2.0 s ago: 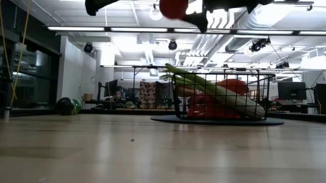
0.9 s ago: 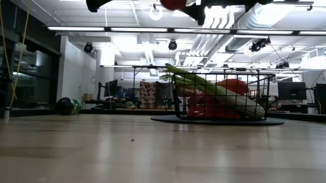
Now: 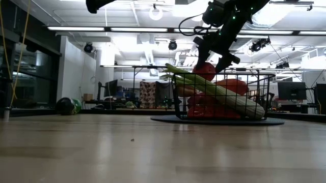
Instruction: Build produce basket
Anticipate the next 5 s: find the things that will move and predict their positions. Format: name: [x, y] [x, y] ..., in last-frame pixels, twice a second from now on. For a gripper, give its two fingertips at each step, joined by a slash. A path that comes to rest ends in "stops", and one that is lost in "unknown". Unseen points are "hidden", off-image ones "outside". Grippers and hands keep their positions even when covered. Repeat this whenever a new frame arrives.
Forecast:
red round fruit: [204, 73] [205, 74] [204, 80] stops
robot's left gripper: outside outside outside outside [119, 7]/outside [118, 8]/outside [118, 9]/outside [116, 12]/outside [116, 12]/outside [116, 12]/outside [117, 16]/outside
robot's right gripper: [198, 69]/[212, 75] [199, 70]/[213, 75] [198, 69]/[215, 76] [202, 45]/[217, 55] [200, 17]/[207, 39] outside/[200, 15] outside/[205, 21] outside outside outside outside

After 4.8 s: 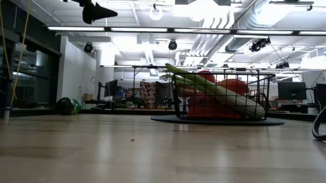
orange bell pepper: hidden hidden [195, 13] hidden hidden [235, 38] [243, 55] [248, 69] [251, 75] [253, 77] [253, 79]
robot's left gripper: [117, 14]/outside [117, 16]/outside outside outside outside outside stops
robot's right gripper: outside outside [190, 1]/[192, 21] outside outside [226, 31]/[230, 41] [242, 58]/[241, 61] [250, 74]/[246, 75] [248, 74]/[244, 74] [233, 51]/[234, 54] outside/[208, 6]

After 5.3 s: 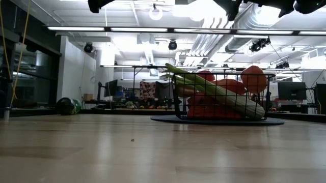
robot's left gripper: outside outside [119, 7]/outside [119, 6]/outside [119, 5]/outside [119, 5]/outside [118, 6]/outside [118, 6]/outside [118, 6]/outside outside outside
robot's right gripper: outside outside outside outside outside outside outside outside outside/[316, 4] outside/[201, 4] outside/[202, 6]

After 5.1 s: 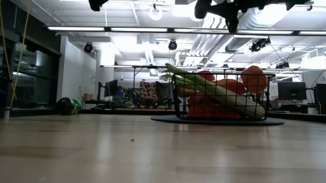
long dark eggplant: [203, 4] [202, 12] [210, 45] [216, 63] [221, 83] stops
robot's left gripper: outside outside outside outside outside outside outside [120, 5]/outside [73, 62]/[94, 60] [51, 90]/[76, 90] [55, 100]/[79, 100]
robot's right gripper: outside/[203, 8] [201, 18]/[202, 24] [213, 58]/[213, 60] [225, 70]/[224, 71] [230, 64]/[228, 67] [218, 35]/[221, 43] [206, 9]/[209, 25] outside/[197, 4] outside/[196, 10] outside/[197, 14] outside/[197, 14]

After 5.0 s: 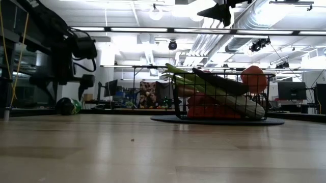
dark avocado: [65, 106] [67, 106] [69, 106] [90, 80] [117, 47] hidden hidden hidden hidden hidden hidden
robot's left gripper: [55, 100]/[79, 100] [57, 107]/[79, 107] [60, 108]/[77, 108] [76, 97]/[90, 94] [124, 37]/[130, 23] outside outside [149, 3]/outside [155, 1]/outside stops
robot's right gripper: outside/[197, 14] outside/[197, 15] outside/[197, 15] outside/[197, 15] outside/[197, 15] outside/[196, 11] outside/[195, 6] outside/[186, 1] outside outside/[182, 1] outside/[184, 4]

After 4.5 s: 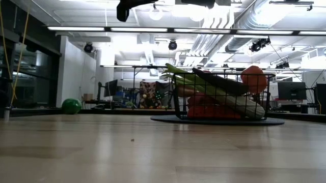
dark avocado: hidden hidden hidden [168, 4] [170, 1] [171, 1] [178, 2] [196, 2] [210, 1] [218, 0] [219, 7]
robot's left gripper: [155, 1]/outside [155, 2]/outside [157, 6]/outside [171, 15]/outside [173, 10]/outside [173, 11]/outside [170, 16]/outside [131, 11]/outside [105, 10]/outside [110, 6]/outside [110, 7]/outside
robot's right gripper: outside/[182, 1] outside/[184, 4] outside/[184, 3] outside/[168, 4] outside/[164, 2] outside/[164, 2] outside/[168, 0] [192, 2]/[194, 9] [208, 2]/[210, 14] outside/[212, 3] outside/[212, 3]

